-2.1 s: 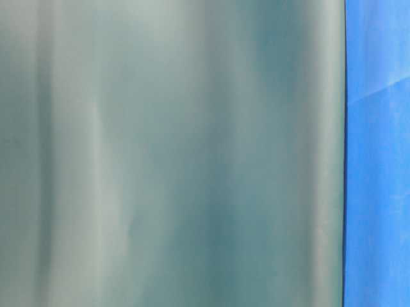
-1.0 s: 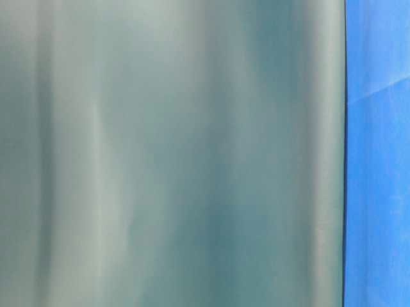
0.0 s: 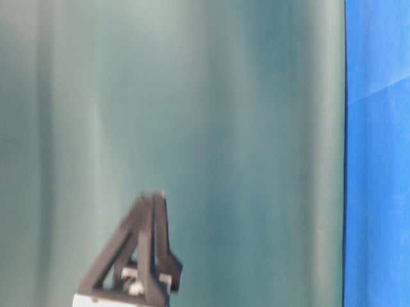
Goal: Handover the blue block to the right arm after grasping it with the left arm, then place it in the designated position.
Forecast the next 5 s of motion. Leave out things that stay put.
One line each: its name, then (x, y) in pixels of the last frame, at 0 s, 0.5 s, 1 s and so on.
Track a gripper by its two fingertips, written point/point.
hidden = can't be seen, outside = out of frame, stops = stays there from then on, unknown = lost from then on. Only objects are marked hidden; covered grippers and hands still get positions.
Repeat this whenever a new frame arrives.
left gripper: (147, 194)/(160, 194) (187, 157)/(194, 160) (243, 158)/(245, 162) (257, 155)/(259, 158) (257, 155)/(259, 158) (257, 155)/(259, 158) (267, 157)/(263, 159) (387, 164)/(375, 170) (409, 168)/(409, 176) outside outside

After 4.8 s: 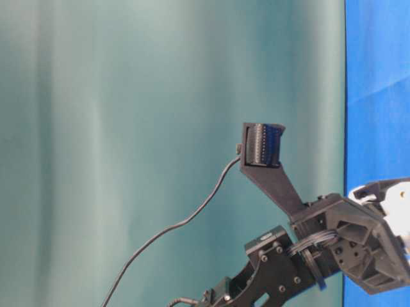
blue block: hidden hidden hidden hidden (203, 201) (203, 201) (203, 201) (192, 203) (158, 207) (138, 210) (136, 209)
left gripper: outside outside outside outside (225, 199)/(219, 201) (225, 199)/(219, 201) (225, 198)/(220, 200) (212, 198)/(207, 201) (170, 199)/(175, 201) (144, 199)/(155, 201) (143, 198)/(154, 201)

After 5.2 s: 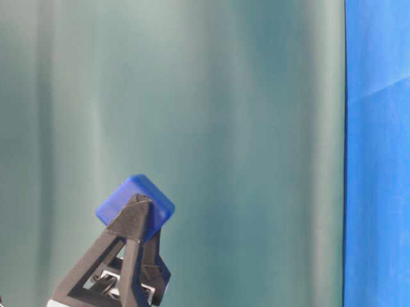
right gripper: outside (114, 6)/(170, 0) (122, 15)/(189, 0) (115, 13)/(185, 0) (112, 12)/(182, 0) (107, 12)/(178, 0) (101, 14)/(172, 0) (103, 88)/(174, 68) (105, 176)/(177, 151) (100, 236)/(175, 211) (100, 238)/(175, 215)

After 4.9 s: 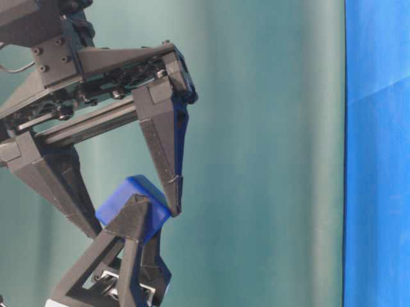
blue block: (135, 209) (130, 209) (127, 200) (125, 178) (124, 156) (111, 104) (101, 59) (106, 55) (113, 39) (130, 35) (131, 34)
left gripper: (142, 198)/(153, 201) (138, 199)/(150, 201) (135, 201)/(149, 201) (132, 206)/(149, 202) (129, 211)/(149, 203) (128, 214)/(149, 204) stops
right gripper: (100, 239)/(176, 215) (99, 238)/(172, 218) (99, 229)/(168, 210) (100, 206)/(167, 186) (102, 184)/(165, 162) (89, 132)/(149, 111) (79, 88)/(133, 67) (87, 81)/(127, 61) (99, 54)/(112, 50) (117, 51)/(129, 48) (119, 50)/(130, 48)

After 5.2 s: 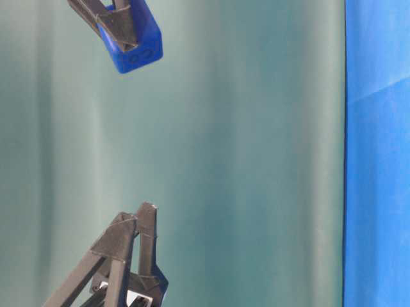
blue block: (131, 33) (132, 33) (155, 25) (192, 13) (215, 5) (230, 8) (295, 68) hidden hidden hidden hidden
left gripper: (128, 215)/(149, 205) (128, 215)/(149, 205) (126, 213)/(147, 203) (122, 210)/(144, 201) stops
right gripper: (119, 50)/(130, 47) (120, 49)/(130, 47) (144, 42)/(156, 38) (183, 29)/(197, 24) (207, 22)/(222, 16) (220, 28)/(239, 20) (287, 84)/(308, 82) (359, 150)/(369, 150) (409, 198)/(409, 198) outside outside

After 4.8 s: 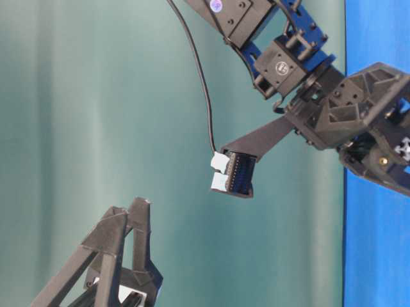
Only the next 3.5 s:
left gripper: (120, 209)/(143, 200) (120, 209)/(143, 200) (120, 209)/(143, 200) (118, 209)/(142, 200) (116, 209)/(140, 199) (114, 209)/(138, 199) (110, 207)/(135, 198) (106, 206)/(132, 196)
right gripper: outside outside outside outside outside (180, 29)/(176, 15) (159, 32)/(152, 14) (141, 35)/(133, 14)

